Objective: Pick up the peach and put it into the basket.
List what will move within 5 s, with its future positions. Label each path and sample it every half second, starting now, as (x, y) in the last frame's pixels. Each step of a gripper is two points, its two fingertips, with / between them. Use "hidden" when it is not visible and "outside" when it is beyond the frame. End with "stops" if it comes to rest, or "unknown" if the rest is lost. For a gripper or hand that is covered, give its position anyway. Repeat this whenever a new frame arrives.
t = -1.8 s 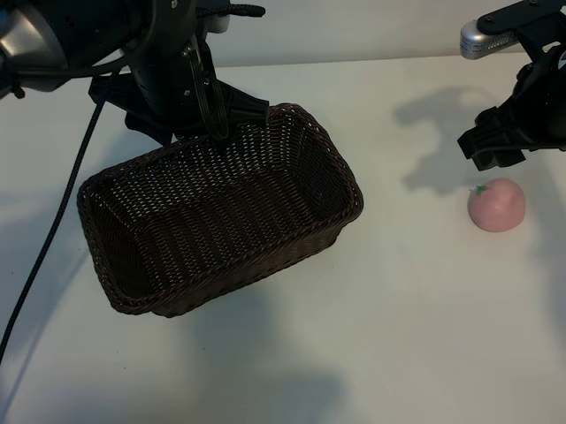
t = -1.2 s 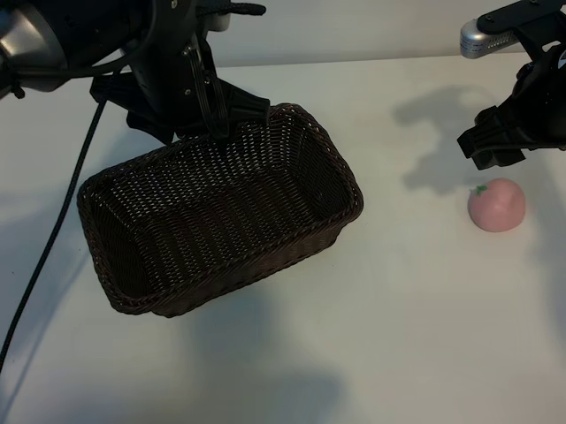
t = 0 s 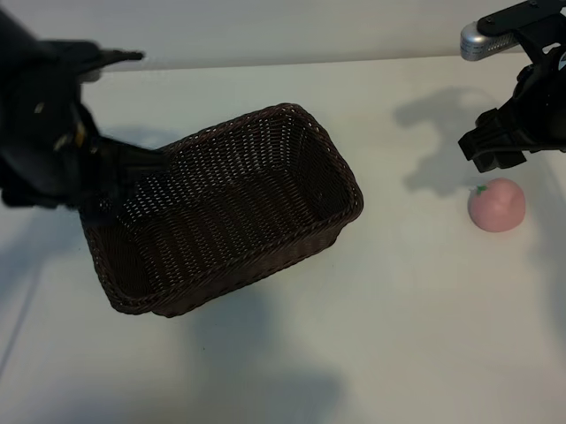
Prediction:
dark brown wicker basket: (220, 210) (220, 210) (220, 210) (220, 210) (220, 210) (228, 215) (238, 221) (239, 221) (245, 222) (257, 189) (273, 153)
robot's left gripper: (61, 197)/(118, 194) (50, 247)/(101, 232) (55, 242)/(102, 223) (98, 258)/(141, 242) (109, 259)/(151, 244) (113, 262)/(154, 246) (121, 257)/(150, 244) (122, 245)/(151, 232) (129, 224)/(151, 212) (148, 197)/(168, 184) (164, 159)/(183, 146)

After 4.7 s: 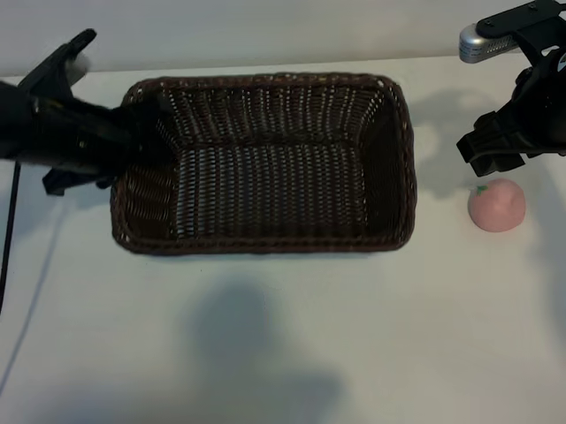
dark brown wicker basket: (264, 164) (280, 146) (300, 140) (319, 134) (334, 137) (338, 142) (326, 160) (326, 163) (326, 167) stops
robot's left gripper: (153, 166)/(172, 152) (177, 146)/(195, 132) (218, 151)/(236, 138) (225, 161)/(239, 151) (232, 163)/(247, 155) (233, 152)/(248, 145) (223, 162)/(239, 156) (223, 163)/(239, 158) (218, 163)/(247, 154) (190, 159)/(231, 150) (152, 105)/(197, 102)

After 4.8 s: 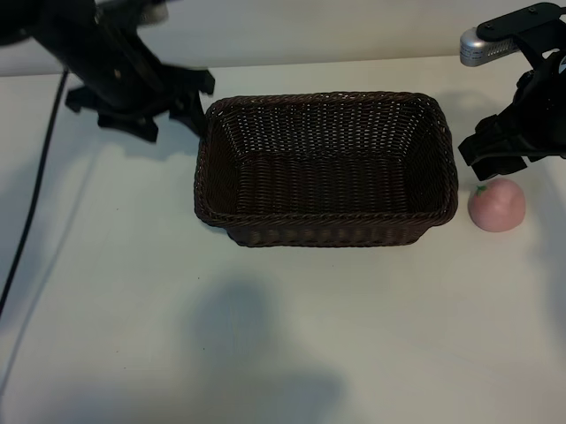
robot's left gripper: (162, 133)/(206, 129) (78, 67)/(129, 73) outside outside outside outside outside outside outside outside outside

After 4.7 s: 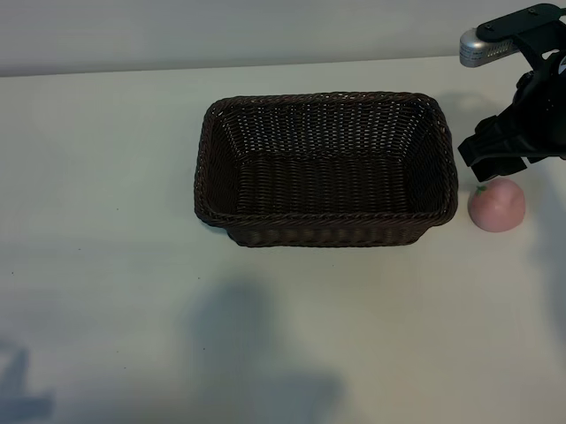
pink peach: (497, 205) (497, 205) (497, 205) (497, 205) (497, 205) (497, 205) (498, 205) (496, 191) (488, 154) (479, 117) (413, 142)
robot's right gripper: (481, 174)/(524, 158) (481, 174)/(524, 158) (484, 157)/(528, 141) (497, 136)/(544, 124) (499, 176)/(543, 169) (484, 189)/(526, 183) (498, 200)/(507, 199) (509, 186)/(512, 185) (533, 145)/(537, 144) (505, 101)/(509, 101) (412, 129)/(415, 128)

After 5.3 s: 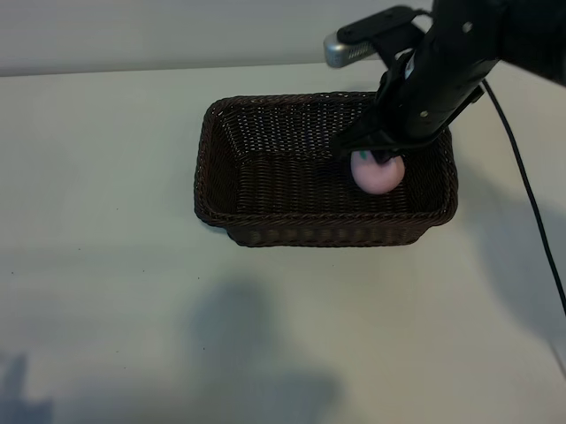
pink peach: (378, 169) (370, 183) (367, 194) stops
robot's right gripper: (378, 156)/(380, 155) (367, 174)/(373, 171) (350, 174)/(389, 157) (400, 142)/(439, 128) (541, 107)/outside outside outside outside outside outside outside

